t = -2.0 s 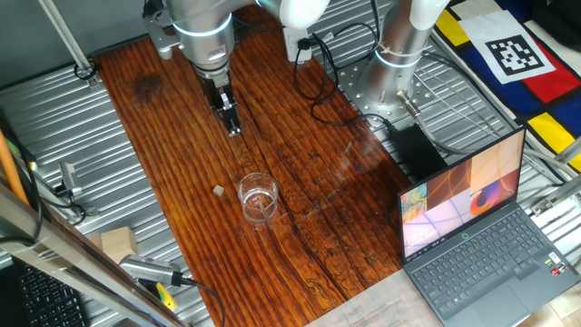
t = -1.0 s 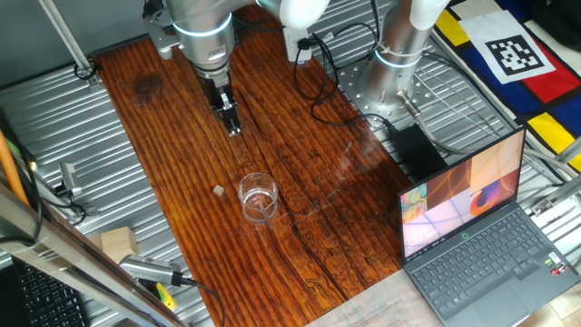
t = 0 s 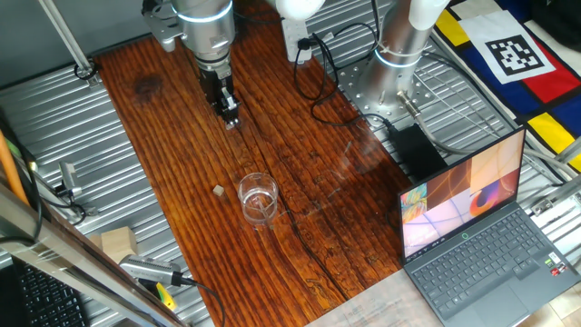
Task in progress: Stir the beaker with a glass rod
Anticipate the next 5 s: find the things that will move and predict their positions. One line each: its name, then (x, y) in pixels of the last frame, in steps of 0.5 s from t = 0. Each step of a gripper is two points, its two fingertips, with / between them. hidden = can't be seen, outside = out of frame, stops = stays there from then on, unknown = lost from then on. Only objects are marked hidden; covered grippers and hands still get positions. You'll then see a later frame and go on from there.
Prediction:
gripper: (229, 125)/(219, 112) (226, 121)/(223, 118) (222, 132)/(222, 132) (223, 130)/(223, 130) (224, 129)/(224, 129) (224, 129)/(224, 129) (226, 136)/(226, 136) (246, 172)/(243, 170) (270, 204)/(261, 198) (276, 206)/(262, 196) (275, 208)/(261, 198)

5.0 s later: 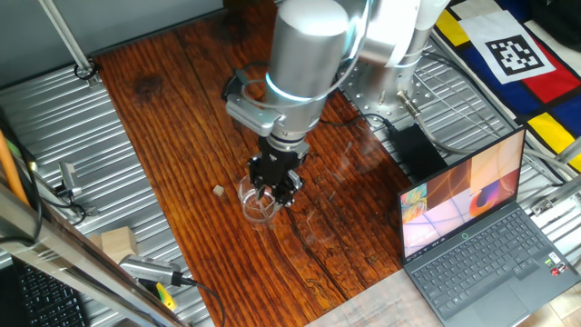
gripper: (275, 207)/(261, 197) (271, 206)/(264, 201) (272, 207)/(263, 200) (273, 208)/(262, 201) (272, 208)/(263, 202) (273, 213)/(259, 204) (273, 213)/(259, 204) (273, 213)/(259, 204) (273, 213)/(259, 204) (269, 220)/(258, 212) (267, 218)/(260, 213)

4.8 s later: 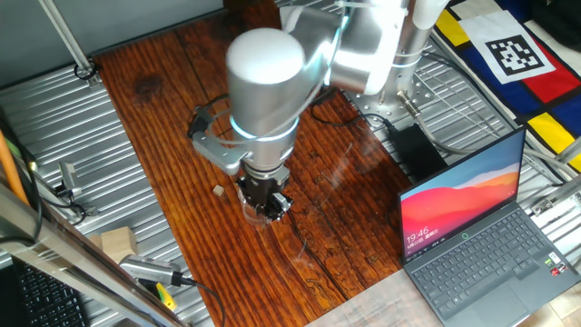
clear glass rod: (264, 212) (263, 212) (262, 212) (261, 212) (260, 211) (259, 210) (258, 210) (258, 205) (256, 199) (254, 193) (251, 188)
gripper: (268, 219)/(260, 213) (268, 217)/(261, 212) (267, 217)/(260, 212) (267, 217)/(260, 212) (265, 216)/(257, 213) (261, 216)/(257, 215) (260, 216)/(257, 214) (260, 211)/(257, 209) (258, 204)/(256, 203) (256, 197)/(253, 196) (251, 195)/(248, 193)

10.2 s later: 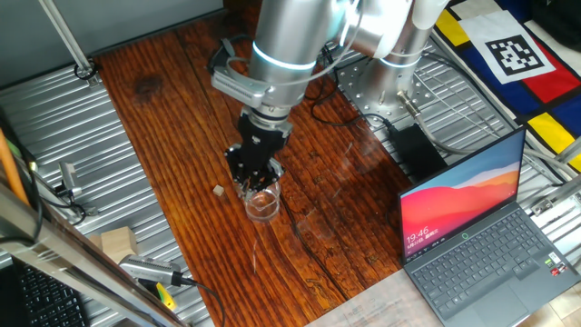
gripper: (246, 198)/(244, 196) (256, 194)/(254, 192) (256, 190)/(253, 188) (253, 186)/(251, 185) (246, 188)/(244, 187) (248, 193)/(246, 191) (255, 191)/(252, 190) (256, 189)/(253, 188) (249, 189)/(247, 188) (248, 194)/(246, 192) (256, 190)/(254, 189)

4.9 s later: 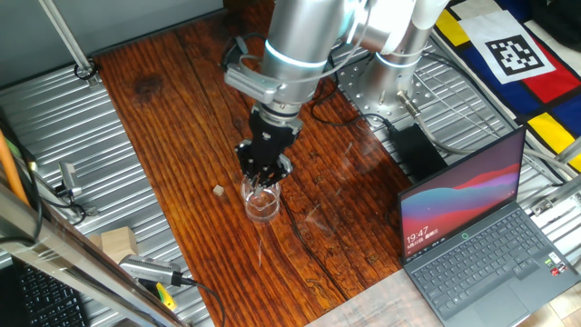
clear glass rod: (255, 186) (255, 185) (254, 186) (254, 187) (254, 187) (253, 188) (253, 190) (253, 191) (253, 193) stops
gripper: (256, 192)/(253, 190) (256, 191)/(253, 190) (255, 191)/(253, 190) (255, 192)/(252, 191) (254, 194)/(252, 192) (254, 193)/(252, 192) (254, 196)/(251, 195) (254, 197)/(251, 195) (254, 199)/(251, 198) (254, 202)/(251, 201) (254, 205)/(251, 204)

